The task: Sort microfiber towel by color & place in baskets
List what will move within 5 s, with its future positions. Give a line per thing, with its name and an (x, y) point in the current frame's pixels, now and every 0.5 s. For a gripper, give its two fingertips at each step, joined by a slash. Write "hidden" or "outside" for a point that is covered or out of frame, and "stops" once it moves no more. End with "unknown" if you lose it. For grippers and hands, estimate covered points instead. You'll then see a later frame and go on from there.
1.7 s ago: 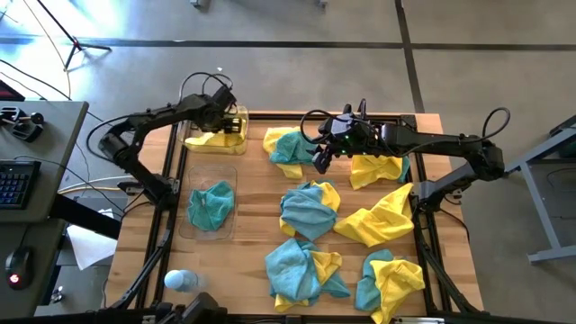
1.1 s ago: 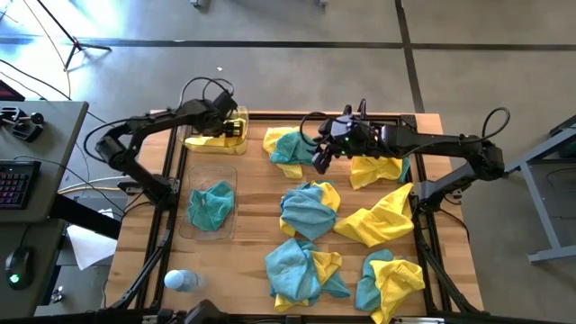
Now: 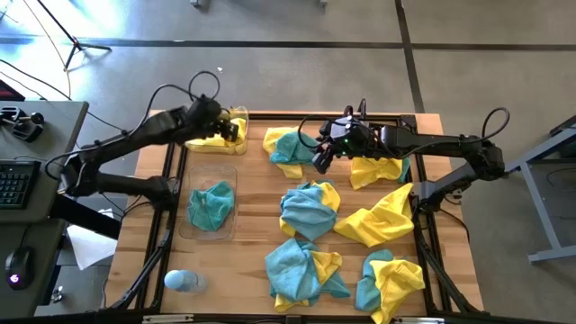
light blue towel: (292, 270) (292, 270) (292, 270) (292, 270) (292, 270) (292, 270) (293, 270) (286, 245) (267, 223) (241, 213) (216, 203)
robot's left gripper: (222, 123)/(232, 126) (255, 136)/(261, 146) (265, 159)/(269, 171) (276, 197)/(278, 210) (292, 238)/(291, 252) (294, 255)/(292, 268) (291, 262)/(290, 269) (285, 248)/(285, 248) (229, 201)/(229, 201) (203, 189)/(203, 189) (212, 201)/(212, 201)
robot's right gripper: (311, 149)/(317, 141) (327, 158)/(334, 150) (346, 179)/(350, 171) (351, 192)/(354, 187) (350, 198)/(353, 192) (350, 198)/(353, 192) (352, 198)/(353, 191) (352, 198)/(353, 191) (351, 198)/(352, 191) (347, 186)/(350, 180) (347, 180)/(351, 174)

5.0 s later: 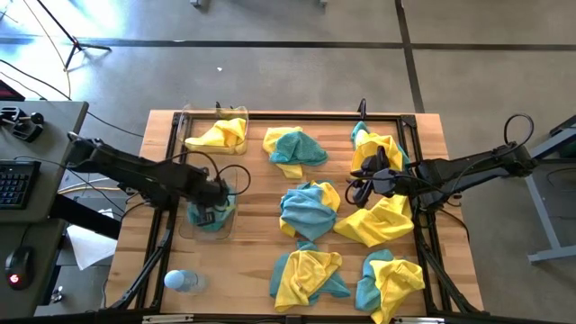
robot's left gripper: (212, 201)/(212, 201) (221, 202)/(221, 204) (218, 194)/(219, 202) (207, 192)/(208, 200) (208, 201)/(209, 208) (205, 200)/(206, 207) (209, 191)/(211, 198) (207, 184)/(210, 191) stops
robot's right gripper: (347, 180)/(351, 174) (347, 177)/(352, 173) (347, 176)/(352, 172) (347, 176)/(352, 172) (347, 175)/(352, 171) (347, 175)/(352, 171) (347, 174)/(352, 172) (365, 195)/(365, 194) (375, 212)/(381, 208) (369, 221)/(386, 213) (364, 235)/(378, 229)

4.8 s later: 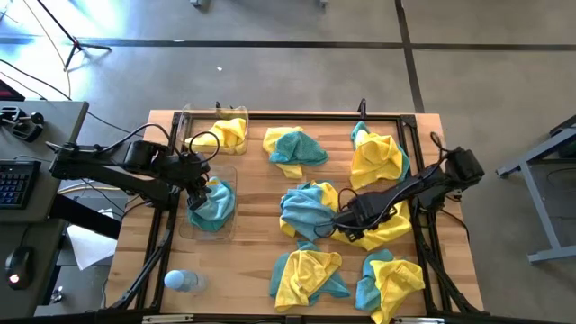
yellow towel: (376, 223) (362, 195) (348, 166) (328, 145) (305, 144) (295, 151) (291, 153) (284, 147) (238, 118) (225, 117) (221, 126)
robot's left gripper: (208, 184)/(210, 191) (215, 175)/(218, 182) (246, 162)/(248, 170) (276, 141)/(279, 149) (278, 129)/(284, 140) (280, 134)/(287, 145) (292, 145)/(299, 156) (290, 145)/(291, 146) (230, 113)/(230, 113) (208, 113)/(208, 113) (221, 121)/(221, 122)
robot's right gripper: (363, 232)/(379, 224) (375, 222)/(377, 221) (361, 174)/(362, 174) (350, 142)/(350, 142) (320, 137)/(320, 137) (305, 147)/(305, 147) (299, 147)/(299, 147) (303, 144)/(303, 140) (307, 142)/(310, 133) stops

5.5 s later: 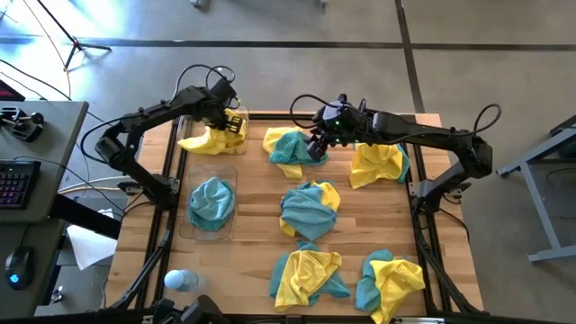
robot's left gripper: (221, 127)/(221, 127) (229, 133)/(230, 134) (229, 135)/(235, 135) (228, 130)/(236, 130) (216, 141)/(224, 140) (215, 141)/(223, 140) (223, 144)/(230, 143) (220, 135)/(228, 134) (209, 131)/(217, 130) (213, 143)/(220, 142) (211, 131)/(219, 129)
robot's right gripper: (305, 141)/(312, 133) (306, 142)/(311, 134) (314, 148)/(318, 139) (321, 167)/(325, 160) stops

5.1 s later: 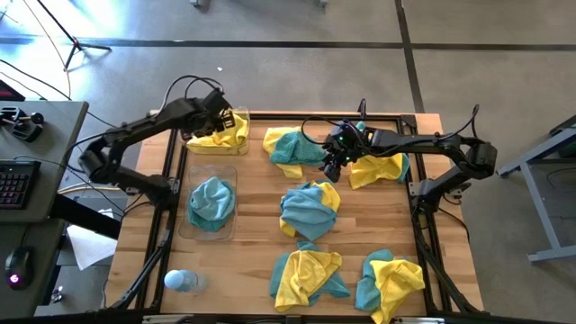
teal towel: (298, 149) (298, 149) (298, 149) (298, 149) (298, 149) (298, 149) (298, 149) (296, 152) (295, 153) (257, 167) (225, 188)
robot's left gripper: (210, 131)/(218, 129) (232, 140)/(239, 140) (254, 147)/(260, 152) (261, 157)/(265, 164) (263, 163)/(266, 171) (268, 156)/(272, 162) (283, 144)/(289, 149) (289, 149)/(293, 153) (289, 143)/(289, 143) (246, 150)/(246, 150) (218, 167)/(218, 167)
robot's right gripper: (319, 170)/(323, 163) (320, 166)/(324, 159) (331, 162)/(337, 155) (345, 180)/(352, 176) (357, 216)/(361, 214) (362, 216)/(366, 214) (361, 209)/(361, 209) (356, 191)/(356, 191) (354, 187)/(354, 186) (344, 184)/(345, 184) (339, 196)/(339, 196)

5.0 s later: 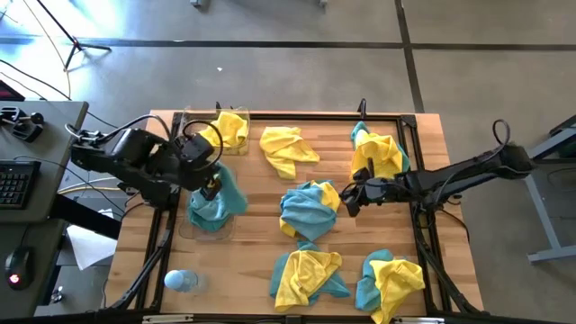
teal towel: (225, 188) (218, 182) (211, 178) (208, 179) (215, 188) stops
robot's left gripper: (218, 167)/(218, 167) (197, 169)/(197, 169) (181, 157)/(181, 157) (201, 162)/(201, 162) (217, 175)/(217, 175) (224, 186)/(224, 186) (222, 187)/(224, 187) (219, 183)/(224, 184) (212, 155)/(216, 158) (211, 153)/(215, 157) (216, 153)/(220, 156)
robot's right gripper: (339, 196)/(339, 196) (331, 204)/(332, 204) (331, 203)/(332, 203) (331, 198)/(331, 198) (331, 196)/(331, 196) (331, 199)/(331, 199) (331, 204)/(331, 203) (331, 200)/(331, 200) (328, 177)/(329, 177) (327, 144)/(332, 141) (369, 145)/(382, 143)

